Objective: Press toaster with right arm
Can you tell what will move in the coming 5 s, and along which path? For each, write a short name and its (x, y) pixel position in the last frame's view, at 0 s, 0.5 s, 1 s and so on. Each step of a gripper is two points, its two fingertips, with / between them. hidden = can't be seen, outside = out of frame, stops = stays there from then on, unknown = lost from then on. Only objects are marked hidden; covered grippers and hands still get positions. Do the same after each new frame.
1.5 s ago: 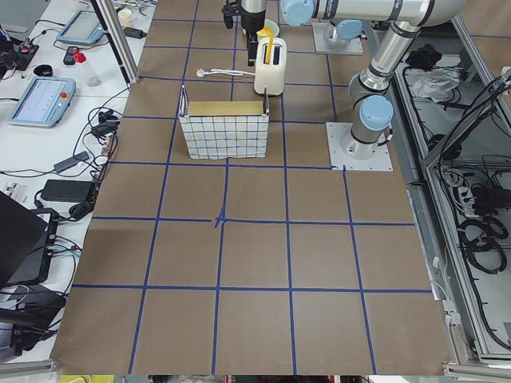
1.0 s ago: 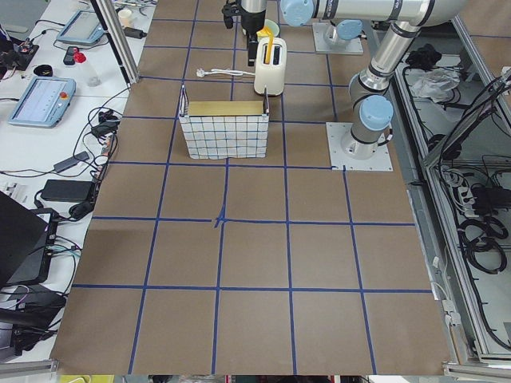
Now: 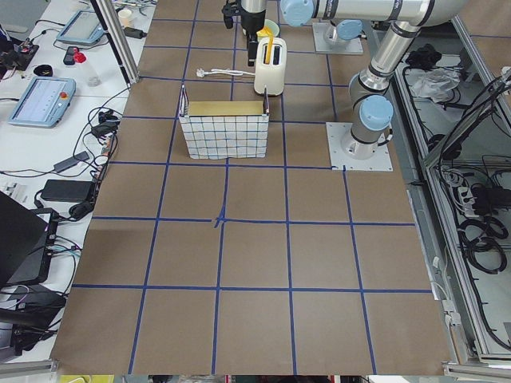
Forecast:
right gripper: (253, 30)/(253, 28) (254, 30)/(254, 28) (254, 30)/(254, 28) (255, 30)/(255, 28) (257, 30)/(257, 28) (260, 30)/(260, 28) (263, 31)/(263, 29) (266, 32)/(266, 30) (268, 33)/(268, 31) stops

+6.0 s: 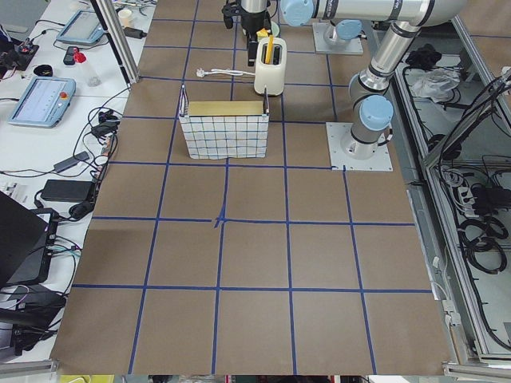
right gripper: (270, 36)/(270, 34) (270, 37)/(270, 35) (269, 39)/(269, 37) (268, 41)/(268, 40) (267, 43)/(267, 41) (266, 44)/(266, 42) (262, 43)/(262, 41) (257, 39)/(257, 37) (256, 36)/(256, 35) (255, 34)/(255, 32) (254, 32)/(254, 30)

